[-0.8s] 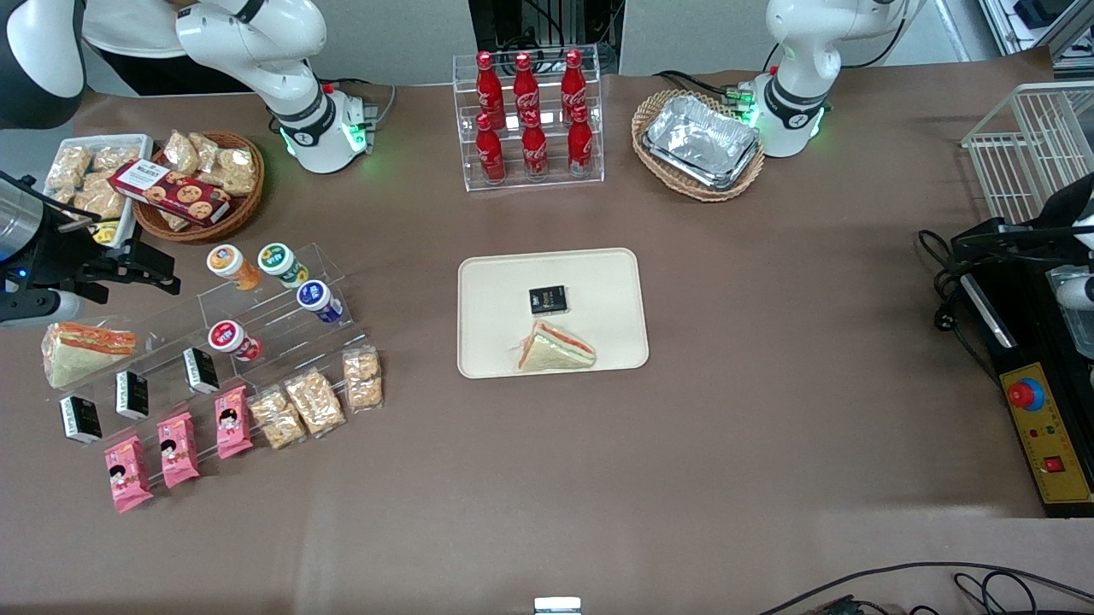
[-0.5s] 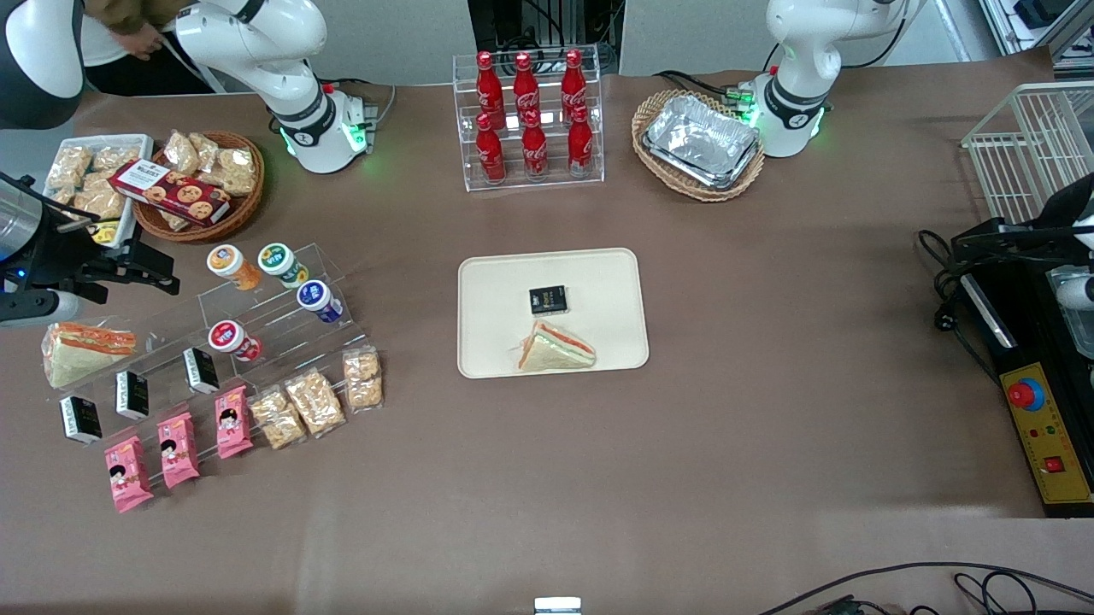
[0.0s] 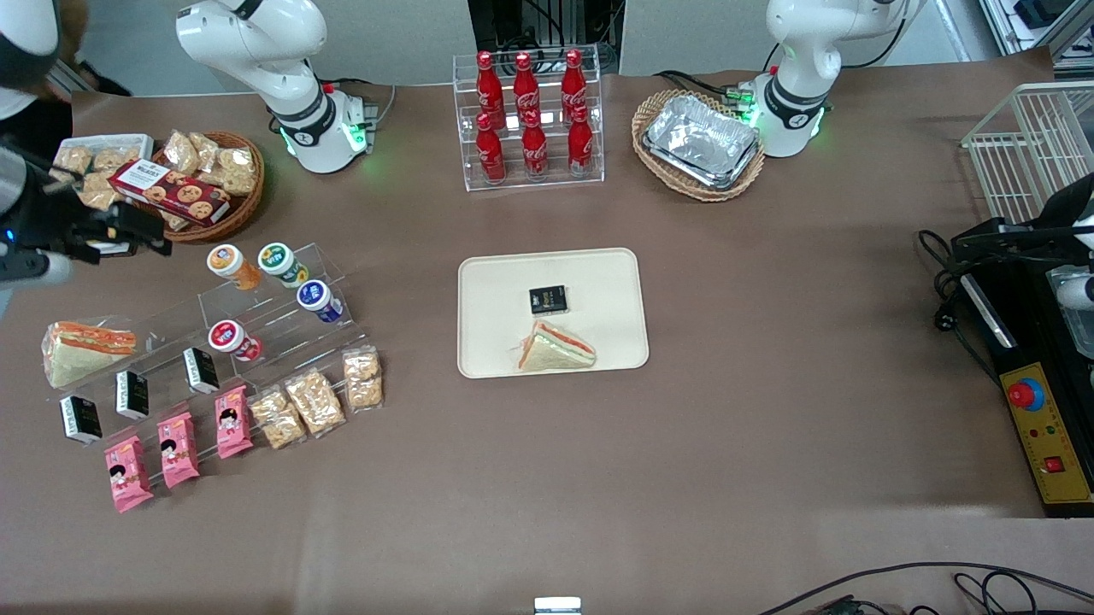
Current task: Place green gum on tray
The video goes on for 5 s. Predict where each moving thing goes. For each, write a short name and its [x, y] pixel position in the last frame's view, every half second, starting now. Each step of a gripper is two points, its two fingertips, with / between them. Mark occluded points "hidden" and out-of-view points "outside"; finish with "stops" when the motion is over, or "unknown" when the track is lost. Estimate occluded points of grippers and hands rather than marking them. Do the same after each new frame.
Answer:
green gum bottle: [282, 265] [282, 265] [282, 265] [282, 265] [282, 265] [282, 265] [284, 266] [278, 262] [260, 252] [231, 234] [242, 228]
gripper: [104, 257]/[169, 249] [112, 203]/[175, 194] [188, 218]/[244, 212] [225, 249]/[276, 244] [243, 256]/[291, 253] [255, 257]/[302, 254] [268, 259]/[300, 258] [269, 259]/[298, 258] [238, 242]/[271, 239] [191, 213]/[229, 210] [216, 216]/[252, 215]

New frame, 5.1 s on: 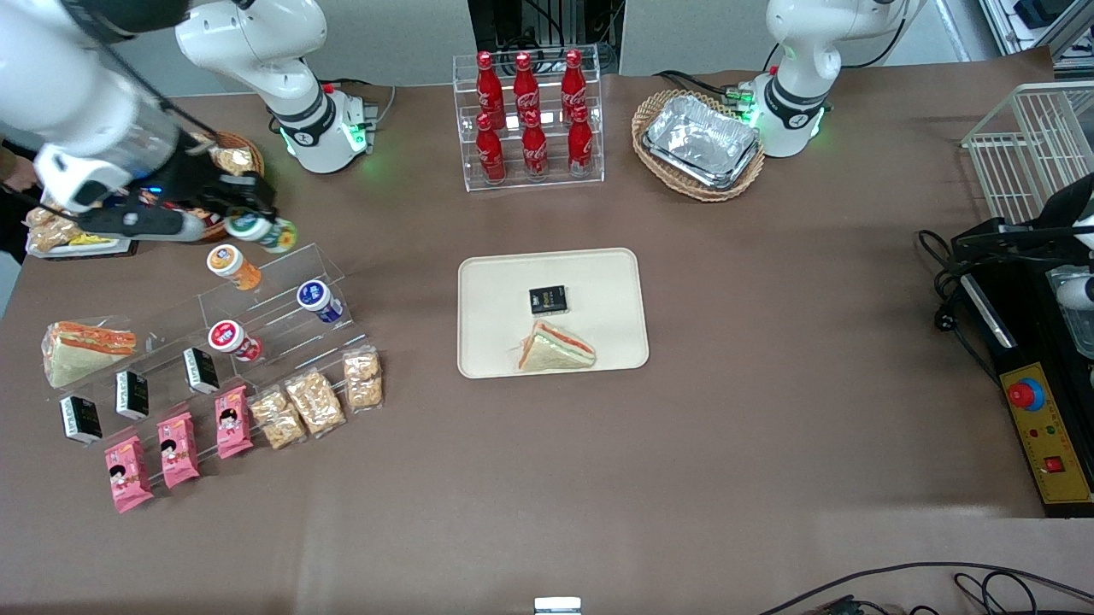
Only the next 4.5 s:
green gum bottle: [262, 231] [360, 246] [426, 267] [460, 282] [472, 284] [485, 285] stops
gripper: [243, 216]/[279, 216] [352, 225]/[386, 231] [414, 260]/[445, 268] [456, 274]/[483, 283] [475, 273]/[499, 282] [473, 272]/[504, 284] [466, 274]/[505, 288] [445, 265]/[490, 276] [391, 247]/[448, 250] [253, 293]/[313, 295]

